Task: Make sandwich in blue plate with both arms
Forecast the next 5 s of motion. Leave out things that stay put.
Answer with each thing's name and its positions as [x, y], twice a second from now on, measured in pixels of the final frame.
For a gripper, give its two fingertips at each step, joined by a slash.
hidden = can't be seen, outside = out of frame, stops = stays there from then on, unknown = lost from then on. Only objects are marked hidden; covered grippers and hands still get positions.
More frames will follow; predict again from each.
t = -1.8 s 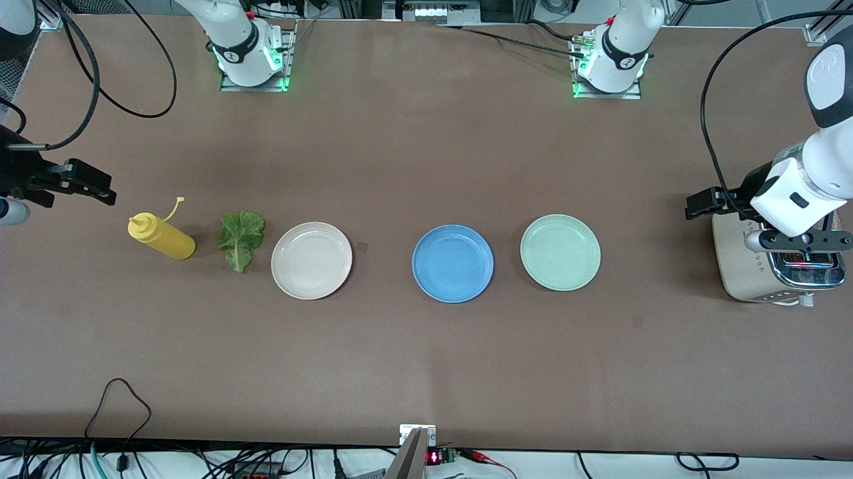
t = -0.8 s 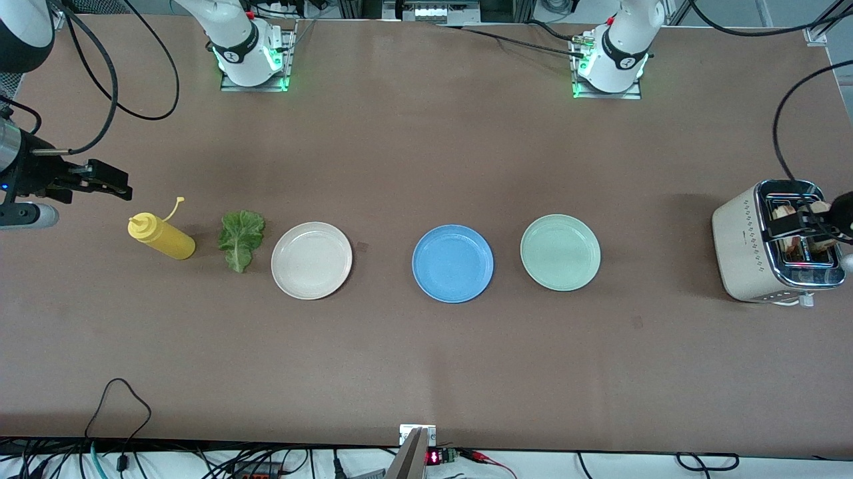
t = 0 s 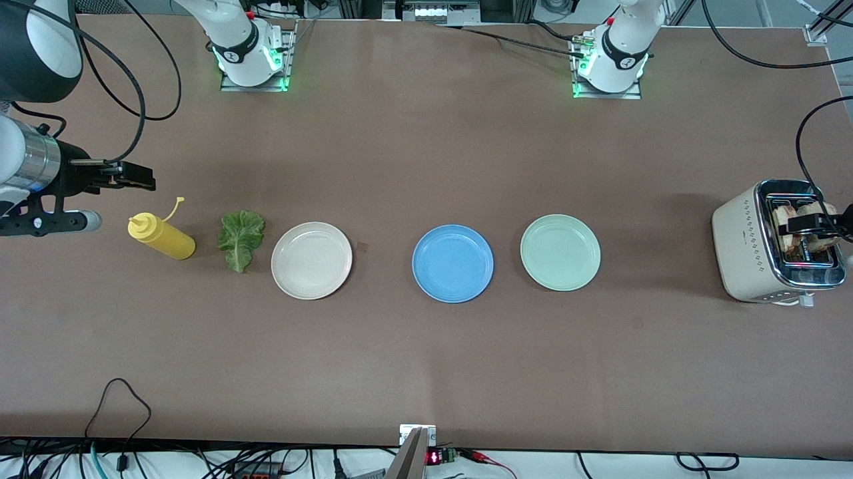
bread slice: [788, 232] [789, 230] [792, 225] [787, 209] [679, 210] [543, 221] [473, 240] [457, 256] [450, 259] stops
robot's left gripper: [782, 231]/[818, 235] [773, 224]/[792, 226] [794, 217]/[798, 217] [844, 185]/[848, 187] [697, 188]/[701, 189] [552, 209]/[556, 211] [479, 231]/[482, 232] [463, 249]/[466, 250] [457, 251]/[459, 251] [452, 249]/[455, 250] [450, 249]/[458, 251]
robot's right gripper: [100, 189]/[151, 185] [106, 181]/[156, 178] [114, 171]/[162, 168] [113, 171]/[161, 168] [115, 176]/[163, 173] [124, 189]/[171, 186] [171, 244]/[212, 241] [206, 264]/[243, 261] [215, 262]/[250, 259] [218, 261]/[248, 258] [225, 261]/[247, 259]

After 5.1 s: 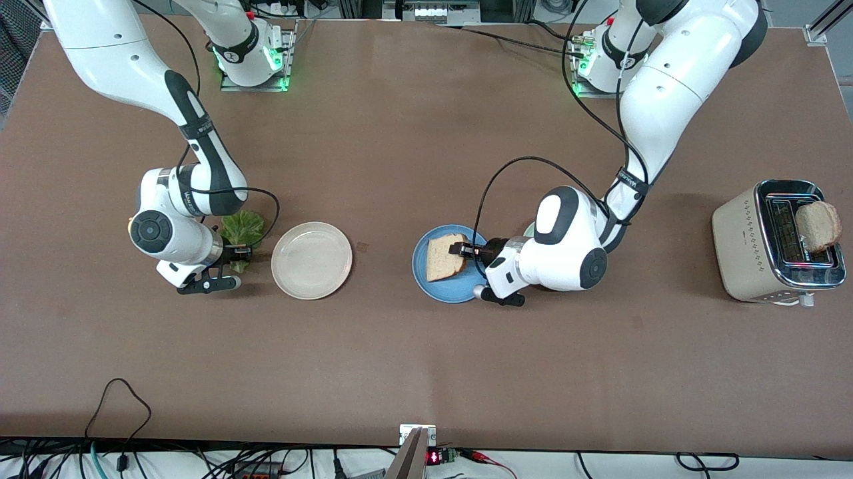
green lettuce leaf: [241, 237] [240, 236] [236, 235] [269, 241] [334, 252] [399, 264] [432, 262] [452, 259] [450, 264] stops
robot's left gripper: [450, 249]/[460, 252] [466, 262]/[493, 266] [517, 270]/[549, 279] [593, 273]/[633, 282] [655, 267]/[705, 276] [708, 231]/[759, 232] [702, 206]/[753, 205] [694, 206]/[745, 204] [704, 195]/[757, 192] [704, 177]/[757, 171] [705, 176]/[758, 169]
robot's right gripper: [226, 261]/[245, 259] [235, 260]/[237, 260] [228, 264]/[230, 264] [249, 258]/[250, 258] [334, 264]/[335, 265] [377, 282]/[378, 283] [407, 280]/[407, 281] [426, 275]/[427, 276] [423, 265]/[432, 284] [394, 263]/[413, 292] [292, 238]/[323, 257]

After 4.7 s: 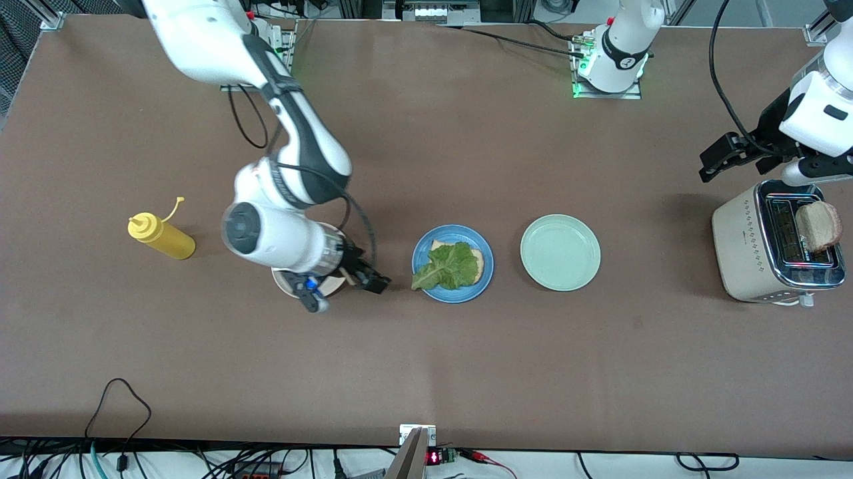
robot's left gripper: [703, 178]/[756, 171] [703, 176]/[755, 169] [702, 185]/[754, 184] [701, 190]/[752, 189] stops
robot's right gripper: [357, 255]/[382, 281] [258, 229]/[293, 242] [176, 228]/[217, 229] [107, 226]/[148, 221] [82, 224]/[123, 209] [49, 203]/[83, 178] [55, 194]/[74, 159] [83, 205]/[94, 168] [111, 218]/[122, 184] [121, 239]/[133, 205] [135, 247]/[146, 213]

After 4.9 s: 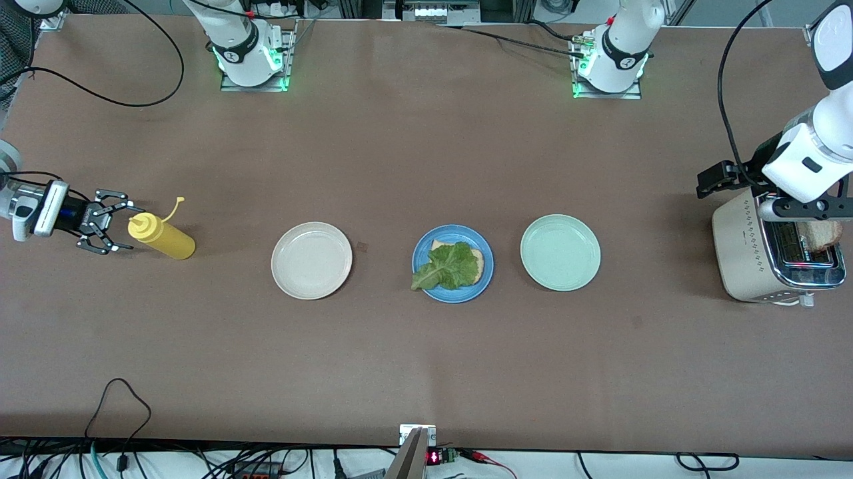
yellow mustard bottle: [163, 236] [163, 236] [163, 236] [163, 236] [165, 237] [165, 241] [177, 237] [221, 236] [279, 229] [304, 223] [340, 223]
robot's right gripper: [134, 246]/[145, 213] [141, 251]/[151, 217] [152, 254]/[161, 219] [167, 257]/[173, 222] [175, 251]/[179, 229] [179, 256]/[181, 235] [181, 254]/[182, 233] [221, 257]/[223, 234] [266, 247]/[269, 225] [303, 235]/[307, 214] [336, 236]/[341, 217]

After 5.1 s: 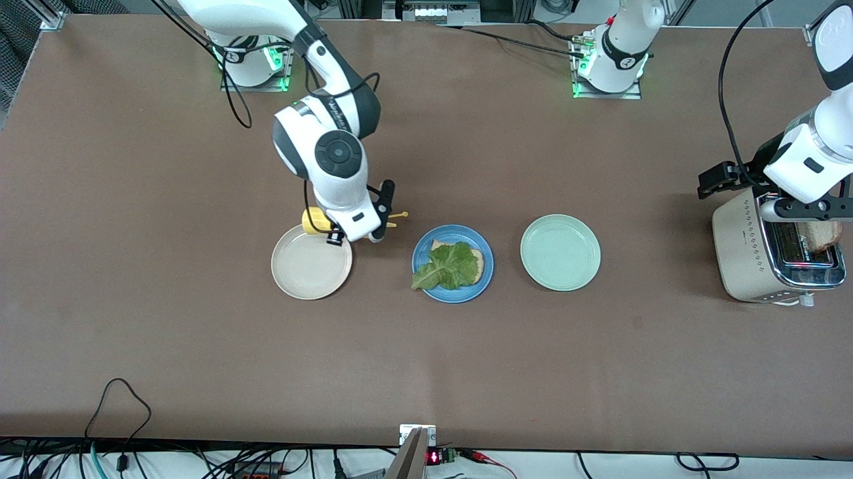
yellow mustard bottle: [344, 224] [362, 237] [331, 240] [273, 234] [199, 220] [156, 207] [146, 202] stops
robot's left gripper: [701, 194]/[751, 193] [700, 195]/[750, 194] [699, 196]/[750, 195] [699, 196]/[750, 196] [729, 214]/[778, 210] [779, 226]/[829, 230] [827, 221]/outside [829, 226]/outside [811, 224]/[844, 232] [809, 219]/[822, 221] [823, 218]/[828, 220]
robot's right gripper: [339, 237]/[344, 218] [356, 251]/[361, 232] [345, 255]/[351, 236] [262, 249]/[270, 228] [186, 236]/[192, 214] [163, 225]/[167, 204] [155, 211]/[158, 191] [163, 209]/[165, 190] [159, 213]/[162, 196] [156, 217]/[160, 192] [149, 220]/[154, 186]

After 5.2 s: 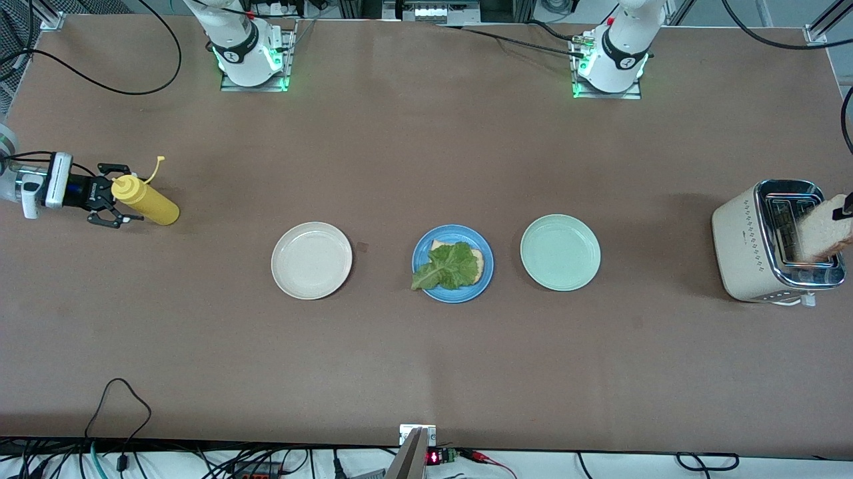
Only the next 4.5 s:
bread slice: [825, 229] [738, 226] [580, 214] [500, 242] [452, 256] [446, 257] [442, 257] [440, 257] [447, 260] [453, 263]
robot's left gripper: [835, 216]/[840, 218] [753, 209]/[758, 212] [581, 195]/[585, 197] [504, 230]/[508, 231] [456, 245]/[460, 246] [450, 245]/[454, 246] [448, 246]/[451, 246] [444, 247]/[447, 247] [455, 252]/[463, 253] [466, 255]/[475, 256]
robot's right gripper: [144, 217]/[149, 183] [116, 210]/[122, 176] [53, 196]/[62, 158] [31, 189]/[47, 144] [46, 171]/[87, 136] [69, 172]/[118, 148] [79, 174]/[129, 160] [87, 175]/[140, 161] stops

